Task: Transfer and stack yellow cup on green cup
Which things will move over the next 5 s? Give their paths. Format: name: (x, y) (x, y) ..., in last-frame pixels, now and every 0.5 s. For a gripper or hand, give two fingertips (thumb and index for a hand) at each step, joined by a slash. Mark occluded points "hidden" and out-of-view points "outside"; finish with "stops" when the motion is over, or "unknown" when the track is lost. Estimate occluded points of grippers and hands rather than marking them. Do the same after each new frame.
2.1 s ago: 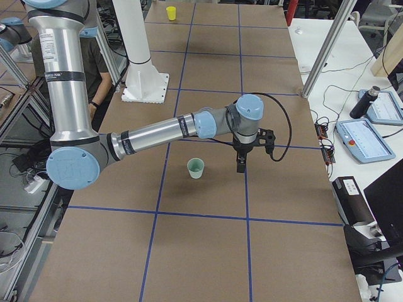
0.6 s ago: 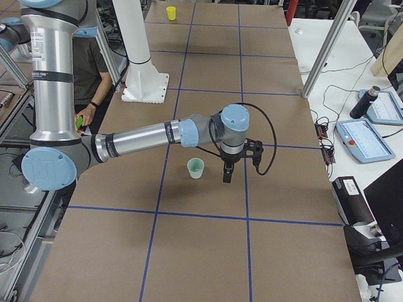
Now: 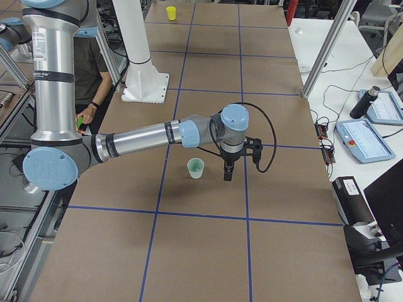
robot's left gripper: outside/(212, 2) (208, 4)/(211, 8) (202, 11)/(207, 16) (196, 13)/(202, 20) (188, 13)/(196, 19) (180, 11)/(190, 15) (173, 11)/(183, 13) (170, 14)/(180, 14) (164, 17)/(174, 18) stops
robot's right gripper: (229, 159)/(228, 178) (227, 154)/(226, 173) (226, 151)/(225, 170) (225, 148)/(224, 167) (224, 147)/(223, 167) stops

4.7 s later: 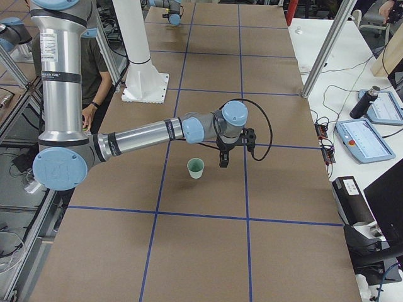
yellow cup: hidden hidden hidden hidden hidden hidden hidden (230, 21) hidden hidden (228, 84)
hand on the right: (80, 116)/(84, 130) (80, 116)/(84, 129) (80, 116)/(83, 129) (81, 115)/(84, 127) (82, 114)/(85, 125) (84, 113)/(86, 123) (85, 111)/(88, 121) outside outside (48, 59)/(42, 55) (46, 35)/(41, 33)
robot's left gripper: (165, 15)/(175, 15) (165, 15)/(175, 16) (167, 14)/(174, 14) (168, 4)/(175, 6) (171, 2)/(178, 5) (180, 6)/(187, 10) (200, 11)/(207, 14) (220, 19)/(226, 23) (242, 41)/(247, 46) (242, 63)/(242, 69) (235, 81)/(233, 85)
robot's right gripper: (222, 146)/(222, 164) (222, 145)/(222, 164) (222, 143)/(222, 162) (222, 141)/(221, 159) (222, 139)/(221, 158) (224, 138)/(223, 156) (226, 137)/(224, 155) (231, 134)/(230, 151) (236, 126)/(236, 143) (238, 107)/(237, 122) (237, 88)/(234, 101)

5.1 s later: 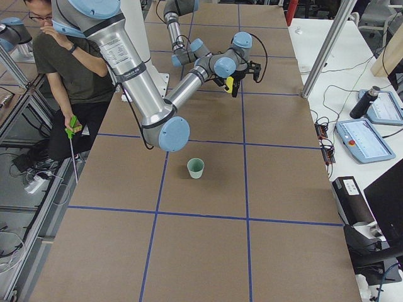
yellow cup: (228, 84) (226, 84) (225, 84) (225, 84) (225, 83) (225, 83) (225, 83) (225, 83) (226, 86) (227, 98) (227, 110)
hand on the right: (46, 29)/(41, 28) (50, 34)/(46, 34) (49, 59)/(47, 64) (51, 84)/(52, 95) (60, 98)/(65, 111) (69, 112)/(77, 128) (73, 116)/(81, 132) stops
robot's left gripper: (234, 83)/(230, 87) (229, 86)/(222, 90) (229, 84)/(221, 88) (229, 84)/(221, 88) (230, 82)/(222, 87) (229, 83)/(221, 88) (228, 83)/(221, 88) (228, 83)/(220, 88) (228, 83)/(221, 88) (229, 80)/(218, 86) (229, 79)/(218, 86)
robot's right gripper: (236, 85)/(234, 98) (235, 79)/(233, 92) (230, 78)/(229, 91) (226, 79)/(225, 92) (225, 79)/(224, 92) (225, 81)/(224, 91) (224, 82)/(224, 91) (223, 84)/(223, 89) (223, 85)/(223, 86) (231, 85)/(231, 85) (232, 102)/(232, 103)

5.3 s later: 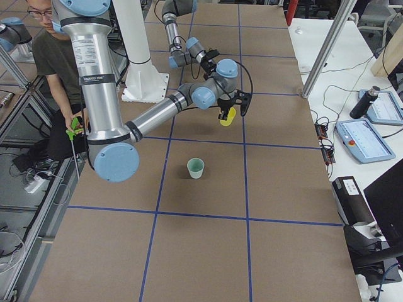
yellow cup: (228, 116) (211, 139) (202, 151) (198, 158) (197, 161) (196, 165) stops
hand on the right: (74, 116)/(82, 131) (73, 116)/(83, 129) (73, 116)/(83, 128) (73, 116)/(83, 128) (73, 116)/(83, 128) (73, 116)/(83, 128) (73, 116)/(83, 129) (77, 115)/(84, 127) (82, 114)/(86, 124) stops
robot's left gripper: (228, 79)/(218, 86) (228, 80)/(218, 86) (228, 80)/(218, 86) (229, 79)/(219, 86) (229, 80)/(219, 86) (229, 80)/(218, 86) (231, 78)/(222, 85) (246, 73)/(241, 79) (263, 58)/(260, 63) (263, 33)/(261, 37) (254, 13)/(252, 17)
robot's right gripper: (225, 119)/(225, 119) (206, 143)/(205, 144) (197, 153)/(196, 153) (194, 158)/(194, 158) (192, 161)/(192, 161) (194, 162)/(193, 163) (199, 154)/(191, 163) (207, 148)/(196, 161) (220, 146)/(211, 159) (238, 153)/(231, 169) (245, 169)/(240, 188)

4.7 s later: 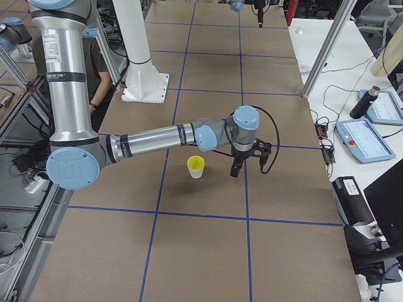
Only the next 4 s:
hand on the right: (84, 113)/(87, 123) (81, 114)/(85, 125) (80, 114)/(84, 126) (79, 115)/(83, 128) (77, 115)/(82, 129) (76, 117)/(81, 131) stops
robot's left gripper: (260, 23)/(259, 26) (249, 10)/(246, 14) outside/(239, 3) outside outside stops
robot's right gripper: (242, 159)/(236, 176) (245, 173)/(241, 193) (244, 175)/(242, 196) (241, 178)/(239, 199) (234, 180)/(234, 201) (230, 179)/(230, 200) stops

